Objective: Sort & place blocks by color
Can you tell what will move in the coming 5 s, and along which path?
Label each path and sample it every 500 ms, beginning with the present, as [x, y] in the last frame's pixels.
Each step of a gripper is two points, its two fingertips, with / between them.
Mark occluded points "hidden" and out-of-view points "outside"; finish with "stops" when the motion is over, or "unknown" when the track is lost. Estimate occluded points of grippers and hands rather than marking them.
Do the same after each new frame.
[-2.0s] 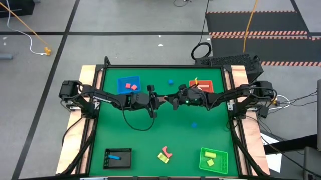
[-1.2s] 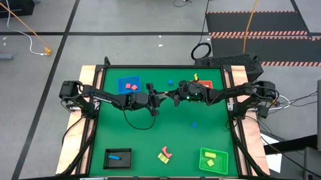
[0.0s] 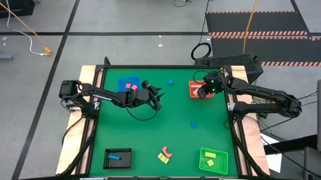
robot's left gripper: [162, 89]/[165, 93] [163, 92]/[165, 97] [161, 95]/[163, 99] [161, 97]/[163, 101] [161, 96]/[163, 101] [161, 96]/[163, 100] [161, 97]/[163, 101] [161, 97]/[163, 101] [161, 97]/[163, 101] [162, 101]/[164, 106] [163, 106]/[164, 111]
robot's right gripper: [198, 89]/[201, 86] [194, 98]/[198, 93] [190, 126]/[187, 117] [188, 125]/[185, 115] [197, 129]/[191, 121] [195, 131]/[189, 123] [194, 132]/[191, 123] [193, 129]/[193, 126] [193, 128]/[192, 127] [191, 126]/[191, 126] [188, 124]/[188, 124]

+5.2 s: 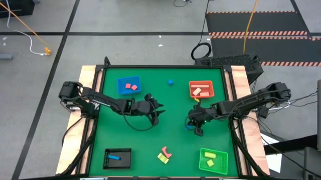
blue block: [190, 126] [186, 123] [185, 122] [182, 122] [179, 122] [176, 121] [174, 119] [175, 119] [176, 118] hidden hidden
robot's left gripper: [163, 106]/[165, 111] [173, 114]/[174, 119] [173, 116]/[174, 121] [172, 119]/[173, 124] [176, 115]/[177, 125] [177, 117]/[178, 125] [177, 118]/[177, 121] [178, 119]/[178, 120] [175, 120]/[176, 121] [146, 140]/[146, 141] [121, 159]/[121, 160]
robot's right gripper: [187, 124]/[187, 124] [185, 121]/[185, 121] [184, 120]/[184, 120] [182, 120]/[182, 120] [179, 121]/[179, 121] [177, 119]/[177, 119] [176, 119]/[176, 119] [177, 119]/[177, 118] [182, 119]/[182, 113] [179, 104]/[181, 98] [177, 98]/[178, 92]

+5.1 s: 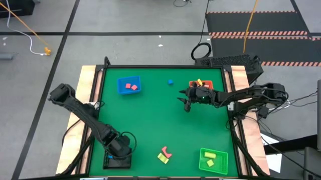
robot's left gripper: [119, 159]/[120, 160] [115, 158]/[118, 162] [128, 150]/[131, 154] [162, 111]/[164, 115] [166, 95]/[169, 98] [166, 94]/[168, 100] [166, 99]/[168, 104] [159, 101]/[161, 106] [157, 102]/[160, 106] stops
robot's right gripper: [176, 97]/[178, 92] [177, 98]/[179, 92] [177, 97]/[179, 91] [178, 94]/[180, 89] [178, 94]/[180, 89] [178, 94]/[180, 89] [176, 86]/[178, 80] [170, 82]/[172, 77] [169, 83]/[169, 78] [169, 84]/[169, 79] [169, 86]/[169, 83]

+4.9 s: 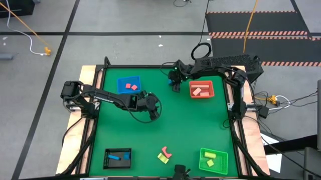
blue block: [171, 82] hidden [171, 98] [171, 103] [169, 105] [169, 105] [161, 121] hidden hidden hidden hidden
robot's left gripper: [156, 102]/[159, 107] [156, 102]/[160, 106] [165, 101]/[168, 104] [168, 101]/[171, 104] [170, 103]/[173, 106] [171, 103]/[172, 105] [164, 117]/[165, 120] [149, 150]/[150, 152] [130, 163]/[132, 166] [117, 158]/[119, 161] [115, 157]/[119, 161]
robot's right gripper: [170, 85]/[170, 82] [167, 89]/[167, 85] [170, 99]/[170, 95] [171, 107]/[171, 103] [169, 107]/[169, 103] [169, 112]/[169, 103] [173, 127]/[172, 117] [178, 145]/[177, 136] [173, 160]/[170, 151] [168, 155]/[168, 146] [168, 155]/[169, 146]

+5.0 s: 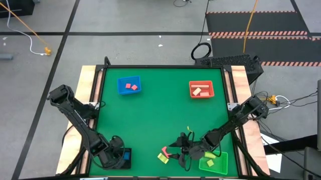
pink arch block: [167, 152] [167, 152] [167, 151] [168, 150] [169, 147] [171, 142] [178, 123] [190, 93] [186, 110] [182, 126] [179, 139]
robot's left gripper: [115, 157]/[119, 161] [121, 161]/[124, 166] [125, 160]/[128, 164] [125, 160]/[128, 164] [125, 160]/[128, 164] [130, 157]/[132, 161] [144, 148]/[145, 154] [150, 136]/[152, 141] [154, 119]/[156, 125] [162, 113]/[163, 119] [165, 115]/[166, 122]
robot's right gripper: [168, 155]/[169, 146] [166, 156]/[167, 146] [164, 155]/[166, 145] [167, 152]/[168, 144] [172, 150]/[174, 143] [170, 148]/[171, 144] [176, 121]/[177, 118] [188, 97]/[190, 94] [182, 107]/[183, 104] [179, 119]/[179, 116] [183, 124]/[183, 120]

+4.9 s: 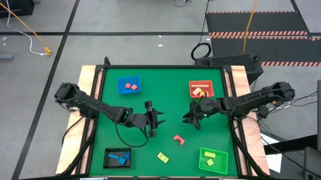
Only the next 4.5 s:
pink arch block: [179, 139] [179, 139] [179, 139] [178, 138] [178, 138] [175, 134] [172, 130] [171, 131] [170, 131] [167, 128]
robot's left gripper: [165, 114]/[166, 120] [166, 123]/[166, 129] [166, 126]/[165, 133] [164, 132]/[164, 138] [164, 131]/[164, 138] [165, 127]/[166, 133] [164, 126]/[166, 132] [171, 128]/[172, 135] [173, 129]/[173, 131] [170, 127]/[171, 128]
robot's right gripper: [182, 122]/[183, 118] [181, 134]/[181, 127] [178, 143]/[178, 135] [175, 137]/[176, 133] [176, 137]/[176, 136] [174, 133]/[174, 132] [172, 128]/[172, 127] [171, 128]/[171, 127] [171, 131]/[171, 128] [178, 132]/[177, 123]

